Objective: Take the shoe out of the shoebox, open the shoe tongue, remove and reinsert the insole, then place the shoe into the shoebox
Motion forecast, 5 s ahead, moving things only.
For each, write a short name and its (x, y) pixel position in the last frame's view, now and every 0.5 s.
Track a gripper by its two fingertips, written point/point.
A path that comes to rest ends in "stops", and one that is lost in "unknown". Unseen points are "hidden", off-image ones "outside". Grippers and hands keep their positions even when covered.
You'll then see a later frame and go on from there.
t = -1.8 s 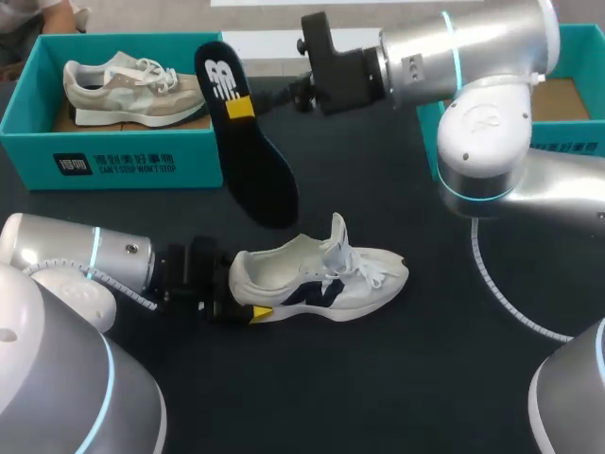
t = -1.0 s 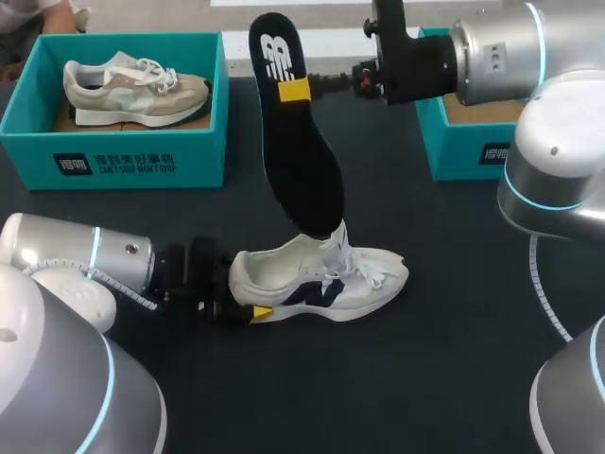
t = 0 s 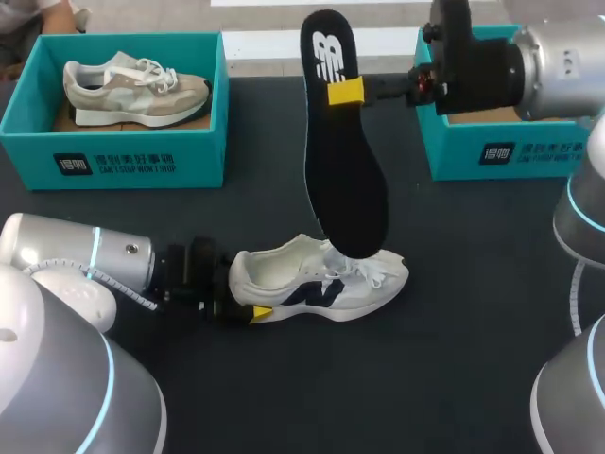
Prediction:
black and blue insole: (343, 142) (348, 172) (336, 196) (338, 201) stops
robot's left gripper: (267, 276)/(270, 314) (267, 276)/(270, 314) (267, 276)/(270, 314) (266, 277)/(268, 315) (245, 272)/(250, 313) (239, 264)/(242, 306) (234, 248)/(236, 292) (240, 235)/(243, 280) (242, 236)/(246, 281) (257, 233)/(260, 277) (284, 233)/(284, 276)
robot's right gripper: (327, 100)/(327, 100) (334, 129)/(334, 129) (326, 144)/(326, 145) (332, 151)/(332, 152) stops

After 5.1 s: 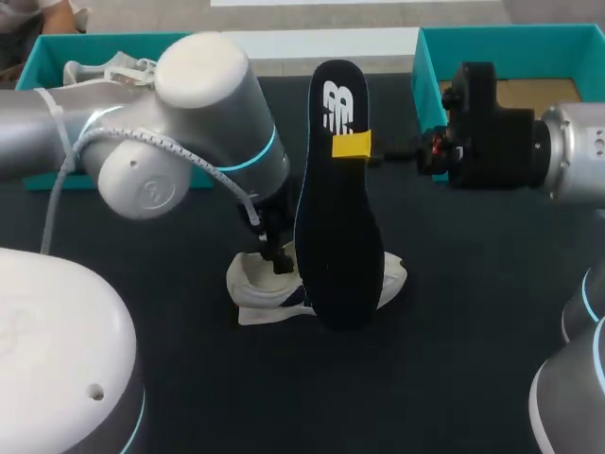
white sneaker with dark logo: (315, 280) (315, 280) (314, 278) (298, 252) (292, 238) (293, 235) (300, 245) (301, 252) (301, 260) (301, 274) (302, 280)
robot's left gripper: (289, 235)/(289, 274) (301, 249)/(301, 272) (307, 266)/(307, 267) (299, 235)/(298, 236) (298, 231)/(297, 231) (300, 229)/(298, 229) (315, 243)/(313, 242) (319, 242)/(317, 242) (317, 257)/(315, 256) (317, 270)/(315, 270) (341, 263)/(307, 258)

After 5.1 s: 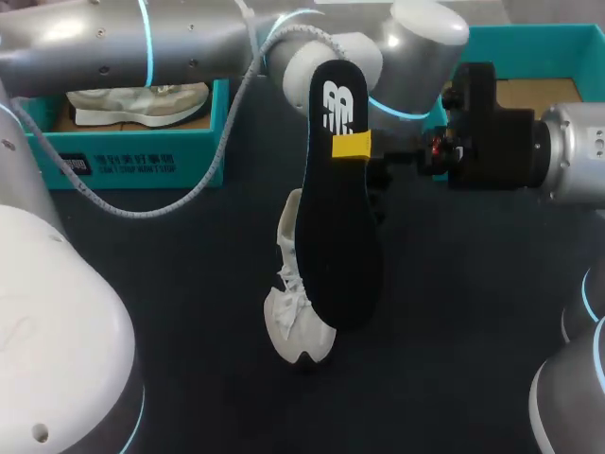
black and blue insole: (339, 202) (339, 202) (363, 170) (383, 166) (373, 166) (357, 154) (335, 141) (319, 151) (296, 163) (282, 166) (270, 167)
robot's left gripper: (345, 251)/(304, 246) (350, 188)/(298, 192) (327, 152)/(271, 162) (288, 140)/(232, 157) (276, 146)/(226, 169) (257, 151)/(217, 177) (236, 138)/(219, 177) (234, 146)/(232, 185) (244, 137)/(252, 178) (278, 138)/(283, 167) (281, 154)/(282, 157)
robot's right gripper: (332, 153)/(332, 153) (332, 153)/(332, 153) (365, 115)/(365, 116) (390, 108)/(390, 109) (381, 109)/(381, 110) (363, 103)/(363, 105) (339, 89)/(339, 91) (325, 101)/(325, 102) (302, 117)/(302, 119) (278, 123)/(278, 124) (275, 123)/(276, 124)

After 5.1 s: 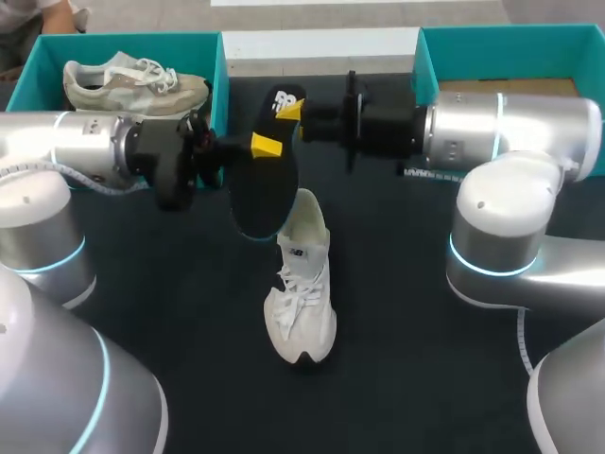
black and blue insole: (268, 167) (246, 162) (251, 155) (261, 148) (265, 146) (265, 144) (269, 135) (272, 126) (270, 122) (261, 124) (261, 125)
robot's left gripper: (281, 155)/(281, 158) (259, 149)/(259, 152) (257, 143)/(258, 147) (276, 133)/(277, 137) (277, 133)/(278, 136) (277, 132)/(277, 136) (279, 132)/(279, 136) (284, 137)/(284, 141) (279, 131)/(279, 134) (270, 138)/(270, 140) (271, 133)/(271, 133)
robot's right gripper: (278, 119)/(278, 124) (301, 104)/(304, 143) (336, 92)/(339, 140) (376, 92)/(376, 140) stops

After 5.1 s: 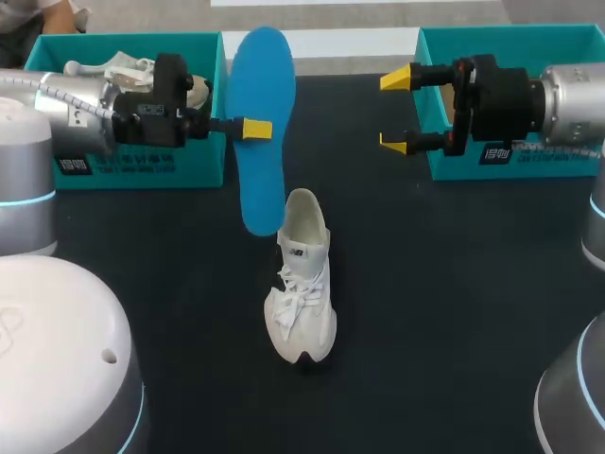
black and blue insole: (261, 125) (260, 140) (261, 155) (269, 154) (273, 156) stops
robot's left gripper: (271, 133)/(271, 133) (270, 139)/(270, 138) (268, 144)/(268, 141) (279, 144)/(278, 141) (285, 145)/(285, 142) stops
robot's right gripper: (379, 92)/(379, 140) (378, 94)/(380, 141) (335, 101)/(361, 144) (307, 93)/(349, 131) (283, 104)/(336, 125) (267, 107)/(329, 116) (246, 116)/(310, 117) (232, 121)/(297, 120) (246, 104)/(309, 116) (292, 101)/(346, 121) (316, 119)/(352, 143)

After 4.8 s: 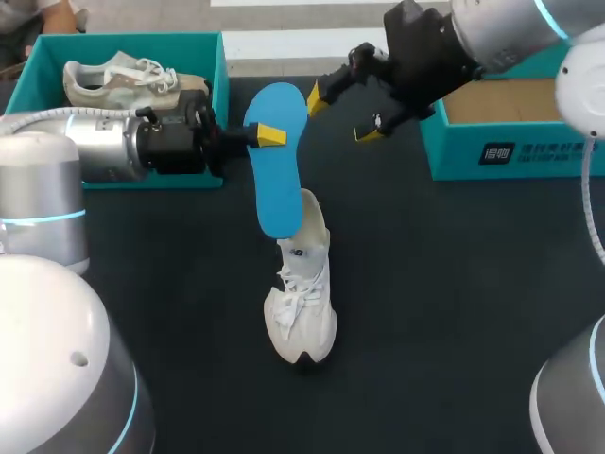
black and blue insole: (277, 157) (277, 157) (277, 157) (274, 133) (270, 97) (267, 78) (264, 81) (260, 100) (257, 118) (267, 124) (277, 130)
robot's left gripper: (285, 145)/(285, 142) (285, 145)/(285, 142) (285, 145)/(285, 142) (281, 135)/(280, 133) (279, 103)/(278, 102) (278, 97)/(277, 99) (275, 97)/(275, 101) (271, 113)/(270, 117) (270, 117)/(270, 121) (270, 121)/(270, 124) (278, 122)/(278, 124)
robot's right gripper: (310, 115)/(353, 138) (327, 119)/(346, 150) (354, 125)/(354, 162) (355, 127)/(355, 163) (355, 126)/(355, 163) (354, 126)/(355, 163) (355, 126)/(355, 163) (354, 126)/(355, 162) (355, 126)/(355, 162) (355, 126)/(355, 162) (341, 126)/(341, 162)

